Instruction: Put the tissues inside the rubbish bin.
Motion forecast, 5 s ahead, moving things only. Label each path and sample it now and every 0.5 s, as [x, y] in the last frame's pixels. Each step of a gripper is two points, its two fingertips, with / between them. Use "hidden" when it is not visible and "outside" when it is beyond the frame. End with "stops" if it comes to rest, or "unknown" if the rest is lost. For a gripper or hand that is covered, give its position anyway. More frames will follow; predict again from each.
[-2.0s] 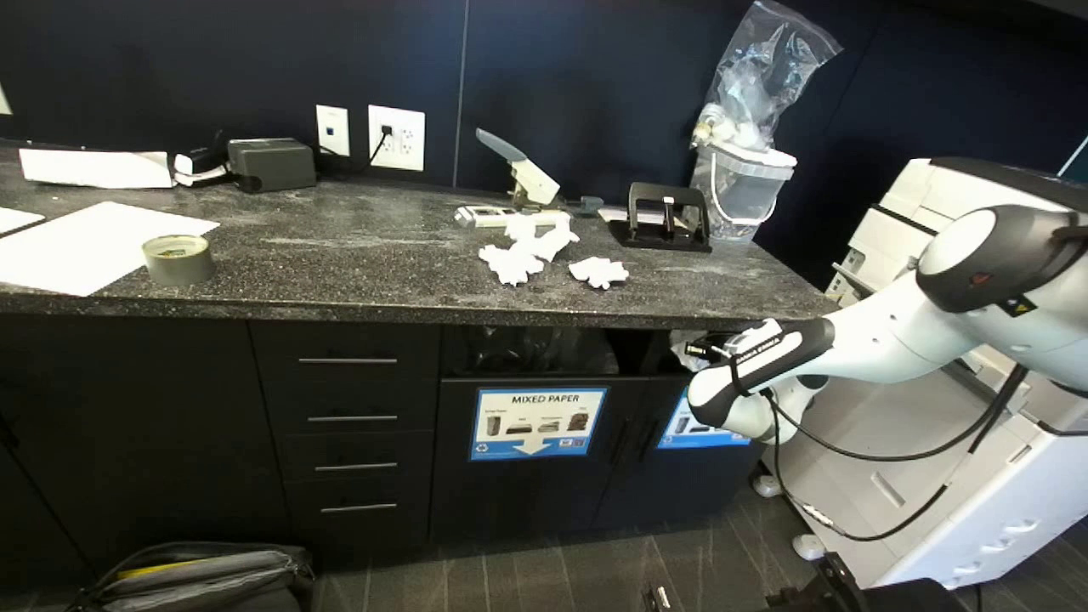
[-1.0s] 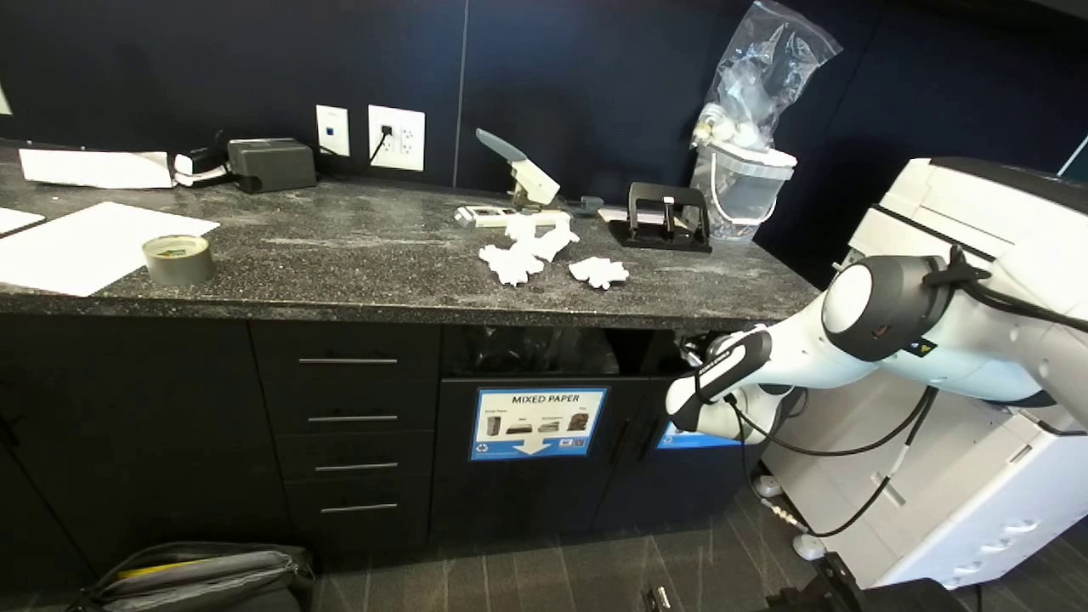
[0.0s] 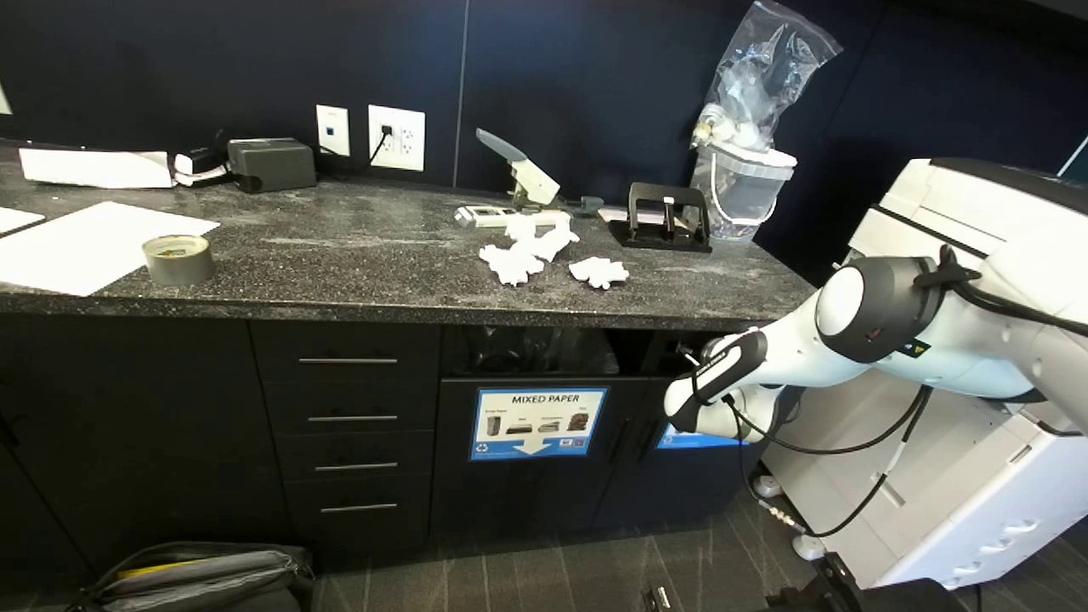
gripper: [704, 359]/[672, 348] [718, 358]/[683, 351] [748, 353]/[711, 350] [775, 343]/[733, 345] [735, 285]/[693, 290] [662, 266]/[618, 263] [619, 282]/[579, 268] [617, 277]/[581, 260] [618, 282]/[583, 265] [614, 281]/[591, 272] [605, 277]/[597, 275]

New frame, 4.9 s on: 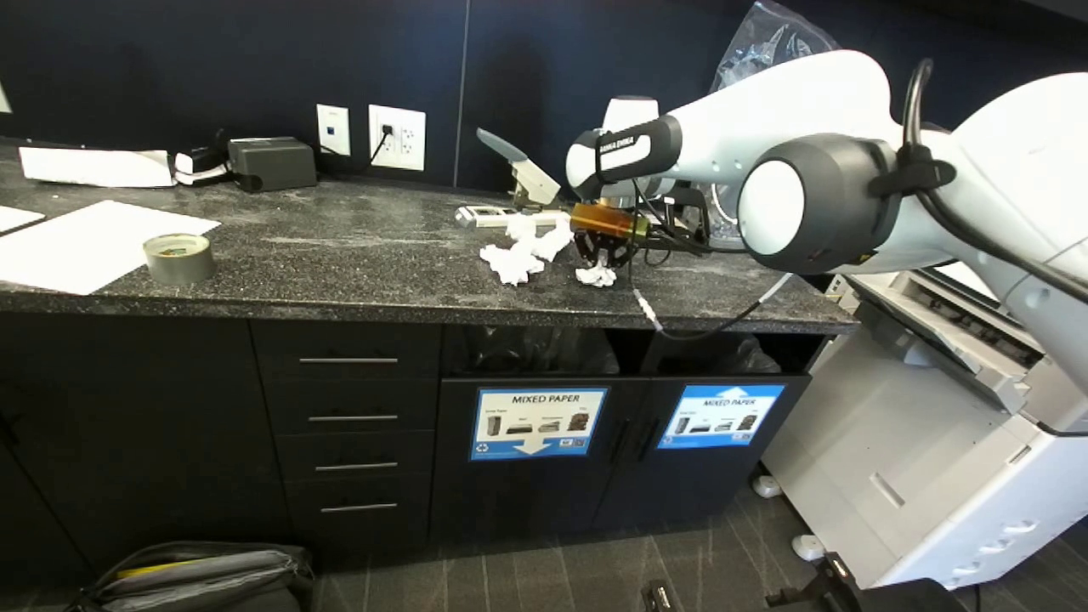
crumpled white tissue: [597, 272] [592, 277] [593, 289] [595, 305] [598, 367] [595, 411] [585, 414] [573, 392] [561, 371] [552, 353] [547, 351]
gripper: [607, 278]/[596, 275] [596, 278]/[590, 278] [590, 292]/[584, 292] [593, 302]/[588, 302] [591, 353]/[586, 354] [589, 411]/[584, 412] [580, 413]/[576, 413] [565, 382]/[561, 381] [558, 361]/[554, 360] [557, 334]/[553, 333] [555, 333]/[550, 331]

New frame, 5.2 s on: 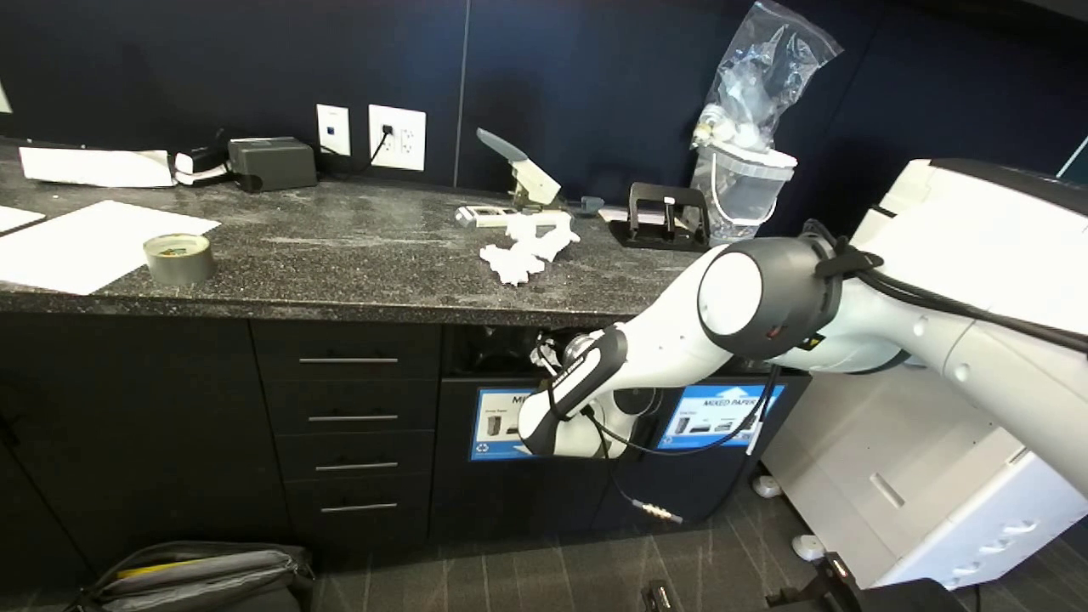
gripper: [556, 336]/[542, 332] [560, 348]/[527, 337] [566, 361]/[530, 353] [576, 364]/[540, 358] [572, 357]/[534, 353] [548, 347]/[505, 347] [547, 314]/[505, 319] [549, 260]/[509, 264] [542, 261]/[503, 264] [532, 265]/[502, 268] [528, 265]/[521, 266]

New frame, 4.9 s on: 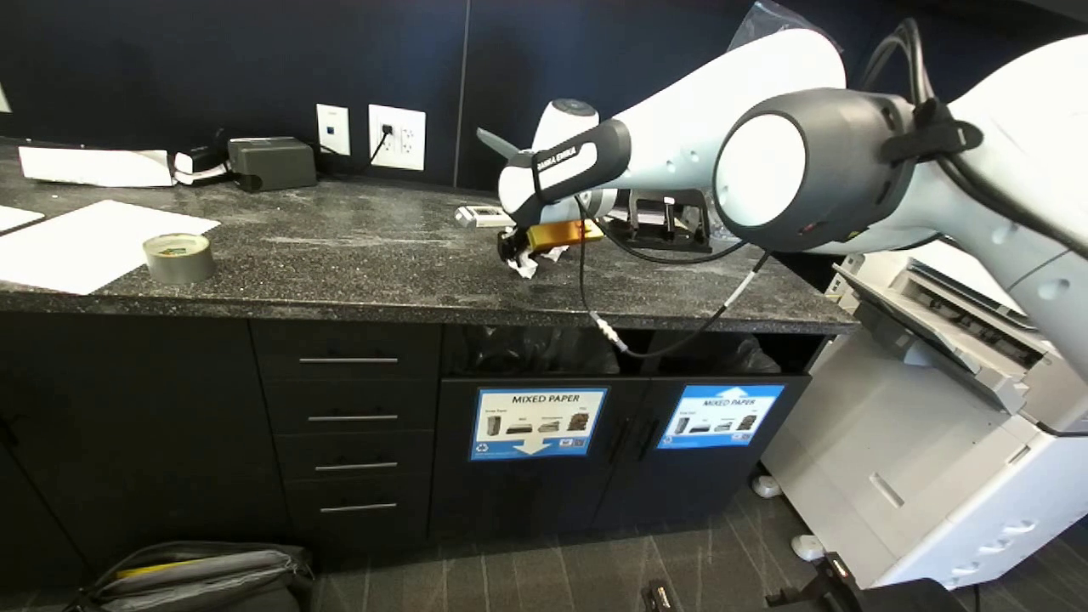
crumpled white tissue: [524, 258] [546, 270] [568, 282] [604, 316] [605, 378] [576, 390] [569, 367] [553, 360] [535, 356] [518, 350] [514, 350]
gripper: [529, 264]/[518, 266] [535, 276]/[531, 277] [573, 291]/[570, 293] [618, 323]/[614, 324] [615, 405]/[611, 406] [578, 406]/[574, 407] [564, 383]/[559, 383] [549, 357]/[544, 355] [529, 356]/[525, 354] [522, 339]/[518, 337] [525, 337]/[513, 333]

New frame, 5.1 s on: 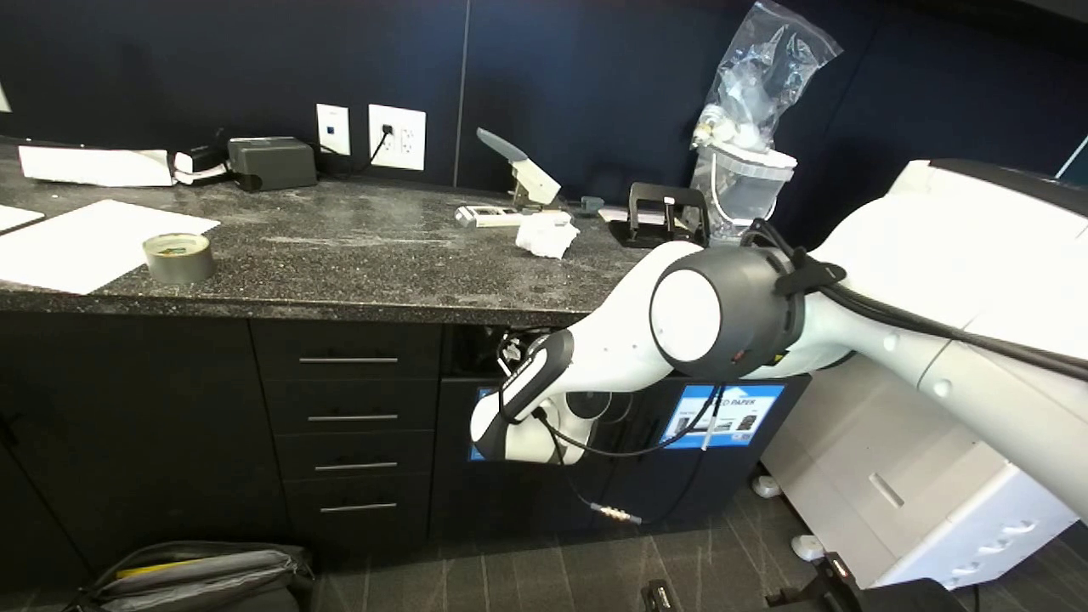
gripper: [527, 338]/[512, 332] [539, 342]/[504, 330] [541, 349]/[504, 342] [559, 348]/[521, 347] [573, 344]/[534, 350] [589, 329]/[551, 343] [596, 256]/[557, 271] [583, 233]/[542, 232] [568, 249]/[529, 234] [555, 228]/[520, 204] [551, 253]/[522, 228]

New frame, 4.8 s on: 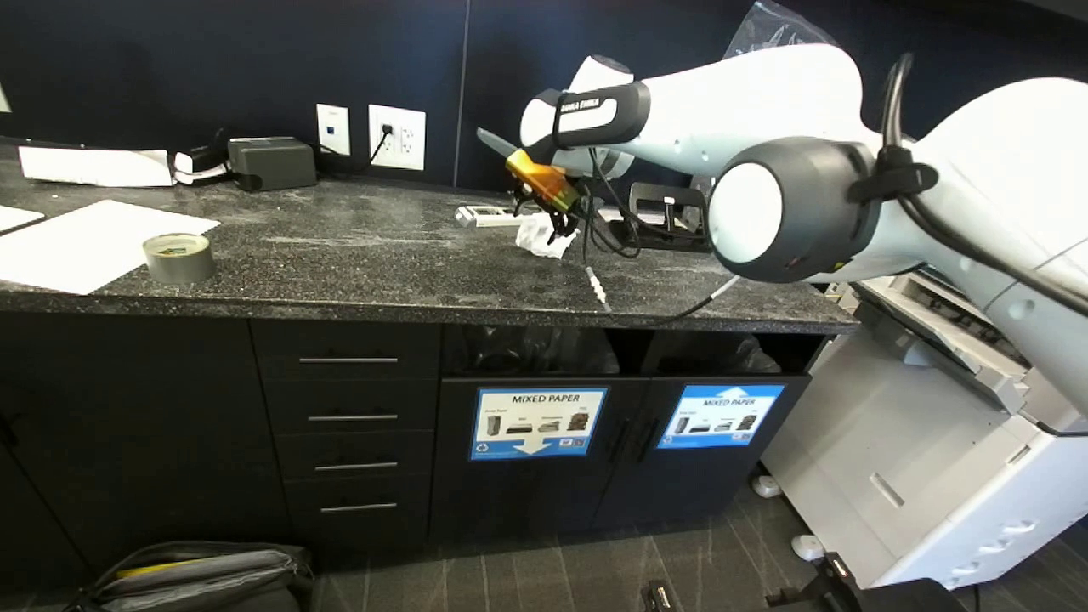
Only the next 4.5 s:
crumpled white tissue: [546, 235] [547, 235] [549, 235] [549, 235] [547, 235] [539, 236] [536, 239] [532, 241] [526, 247] [533, 261]
gripper: [551, 241]/[520, 216] [552, 258]/[526, 231] [555, 251]/[532, 222] [554, 247]/[528, 220] [552, 252]/[524, 226] [546, 250]/[529, 235] [539, 248]/[537, 247] [538, 255]/[535, 254] [534, 262]/[531, 261] [546, 278]/[544, 278]

